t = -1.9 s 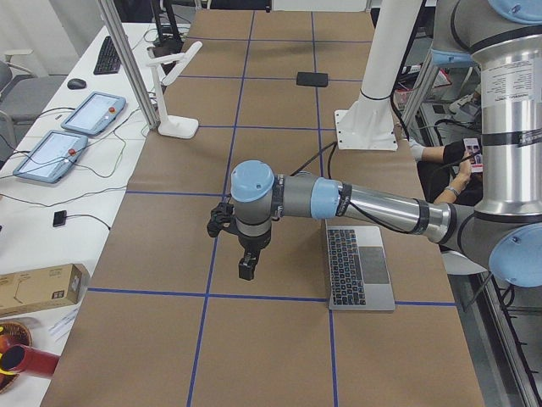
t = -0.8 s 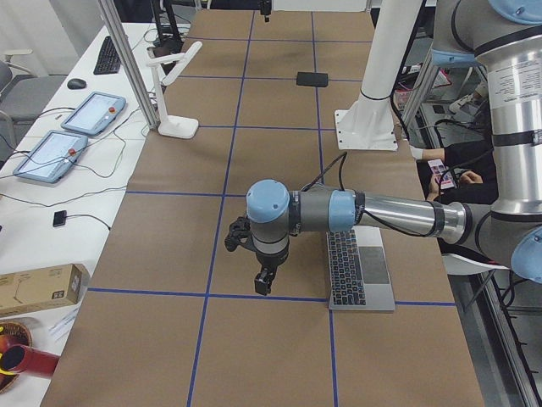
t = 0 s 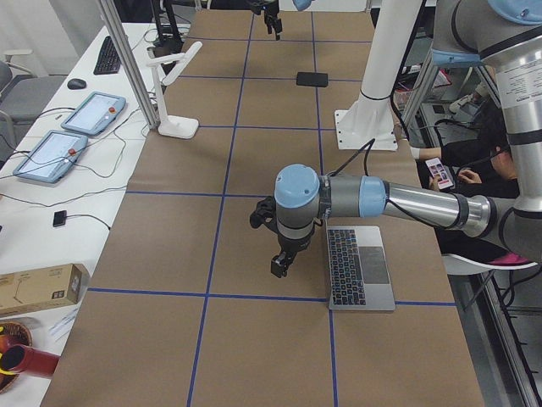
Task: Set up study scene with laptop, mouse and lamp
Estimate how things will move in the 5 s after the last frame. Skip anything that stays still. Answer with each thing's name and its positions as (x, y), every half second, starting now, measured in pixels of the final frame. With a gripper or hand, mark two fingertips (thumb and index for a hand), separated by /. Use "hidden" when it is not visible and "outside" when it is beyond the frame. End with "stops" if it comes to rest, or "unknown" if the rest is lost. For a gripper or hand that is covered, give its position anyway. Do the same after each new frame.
robot's left gripper: (283, 273)/(302, 249) (293, 249)/(314, 226) (285, 231)/(310, 215) (287, 224)/(312, 210) (292, 221)/(317, 208) (295, 218)/(321, 206) (303, 219)/(328, 208) (307, 220)/(332, 212) (311, 222)/(335, 217) (320, 227)/(337, 223) (324, 222)/(330, 221)
robot's right gripper: (279, 39)/(272, 33) (288, 50)/(279, 46) stops

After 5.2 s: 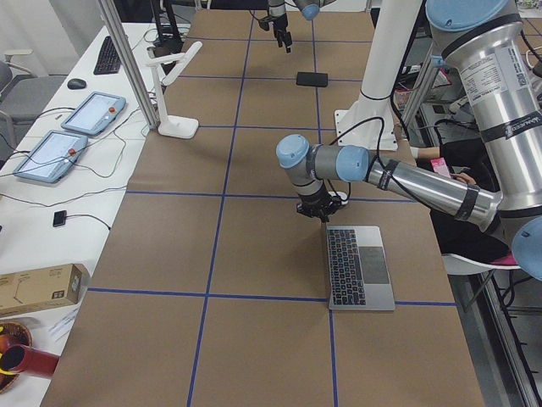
grey laptop: (357, 265) (357, 266) (358, 267) (359, 268) (359, 268) (359, 268) (357, 265) (350, 260) (337, 253) (317, 236) (291, 213)
robot's left gripper: (324, 221)/(328, 220) (324, 222)/(326, 222) (320, 223)/(331, 222) (321, 224)/(333, 222) (325, 228)/(333, 226) (327, 228)/(330, 227) (325, 225)/(328, 225) (321, 224)/(322, 223) (306, 214)/(307, 214) (286, 201)/(287, 201) (251, 179)/(253, 179)

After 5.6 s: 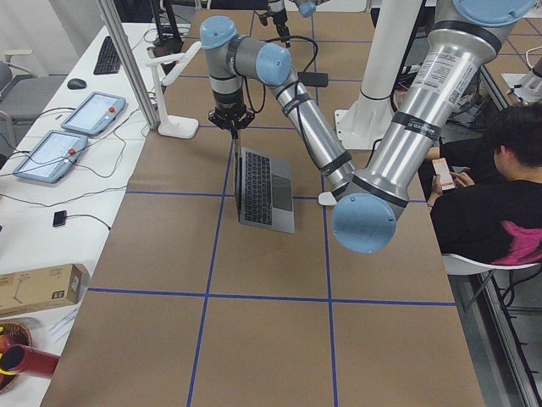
grey laptop: (263, 187) (253, 171) (245, 158) (243, 150) (241, 148) (236, 148) stops
robot's left gripper: (235, 138)/(236, 138) (239, 116)/(240, 116) (221, 103)/(222, 103) (222, 94)/(224, 94) (221, 94)/(223, 94) (216, 97)/(218, 98) (220, 98)/(221, 98) (218, 103)/(219, 103) (216, 106)/(217, 107) stops

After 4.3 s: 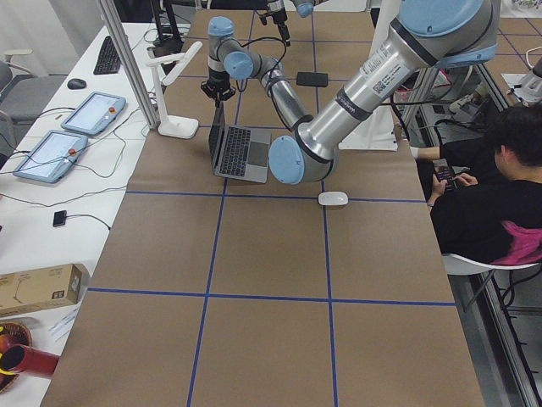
robot's left gripper: (218, 107)/(219, 107) (219, 109)/(221, 109) (214, 104)/(226, 107) (215, 115)/(232, 116) (232, 125)/(251, 119) (240, 142)/(257, 132) (242, 158)/(258, 146) (240, 164)/(257, 152) (240, 167)/(258, 155) stops
robot's right gripper: (290, 46)/(287, 41) (289, 46)/(286, 41) (289, 45)/(286, 41) (289, 46)/(286, 41) (292, 53)/(289, 50) (293, 64)/(290, 59) (298, 67)/(295, 62) (305, 67)/(303, 62) (306, 71)/(305, 66) (305, 74)/(304, 68) (307, 75)/(306, 71)

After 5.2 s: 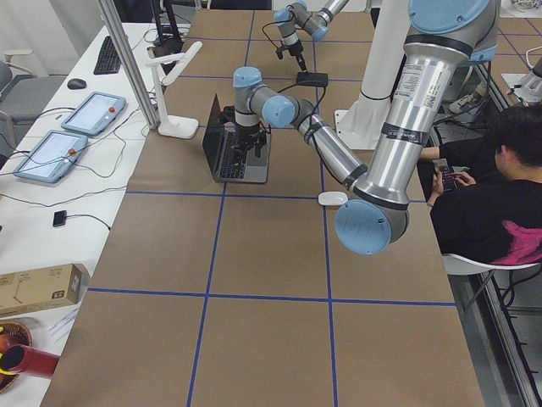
black mouse pad: (313, 79) (313, 79) (312, 79) (311, 79) (302, 75) (292, 70) (273, 64) (263, 66) (252, 68) (246, 75) (251, 91)
hand on the left: (441, 174)/(436, 171) (440, 174)/(436, 171) (440, 174)/(436, 171) (443, 174)/(439, 171) (448, 173)/(443, 170) (454, 172)/(449, 169) (468, 172)/(466, 169) outside outside outside outside
hand on the right: (459, 174)/(451, 175) (461, 175)/(454, 179) (463, 176)/(457, 182) (466, 171)/(458, 175) (474, 172)/(465, 177) (481, 173)/(472, 179) (487, 172)/(484, 176) stops
robot's left gripper: (239, 169)/(257, 158) (239, 169)/(257, 158) (239, 169)/(257, 158) (239, 169)/(257, 158) (238, 169)/(256, 157) (242, 178)/(258, 164) (254, 194)/(259, 175) (274, 210)/(272, 189) (292, 210)/(289, 190) (307, 205)/(305, 185) (315, 203)/(314, 184)
robot's right gripper: (308, 75)/(307, 72) (309, 75)/(308, 71) (309, 75)/(308, 72) (308, 73)/(307, 73) (302, 70)/(302, 69) (290, 61)/(290, 61) (271, 54)/(271, 54) (252, 57)/(252, 57) (241, 63)/(241, 63) (243, 58)/(243, 58) (247, 55)/(246, 52)

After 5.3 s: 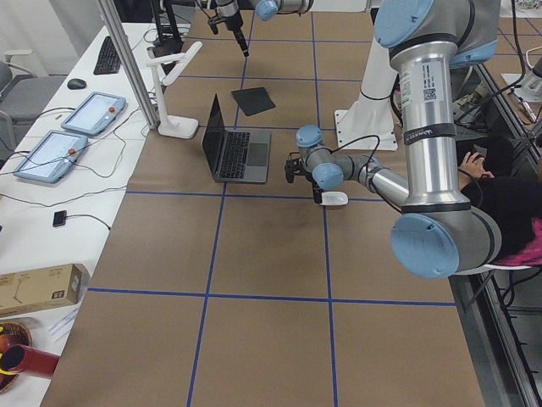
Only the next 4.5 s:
white mouse: (333, 198) (333, 198) (333, 198) (333, 198) (333, 197) (333, 197) (334, 194) (331, 187) (316, 171) (307, 160)
robot's left gripper: (319, 202)/(319, 183) (326, 205)/(326, 186) (327, 206)/(327, 188) (327, 207)/(327, 190) (330, 207)/(329, 193) (332, 204)/(331, 190) (333, 202)/(332, 191) (333, 195)/(333, 184) (322, 184)/(322, 172) (297, 159)/(297, 148)
robot's right gripper: (248, 56)/(245, 49) (247, 59)/(242, 50) (248, 57)/(242, 49) (248, 57)/(241, 48) (248, 56)/(241, 47) (248, 56)/(242, 47) (249, 56)/(242, 47) (249, 56)/(242, 47) (250, 48)/(244, 40) (249, 40)/(243, 31)

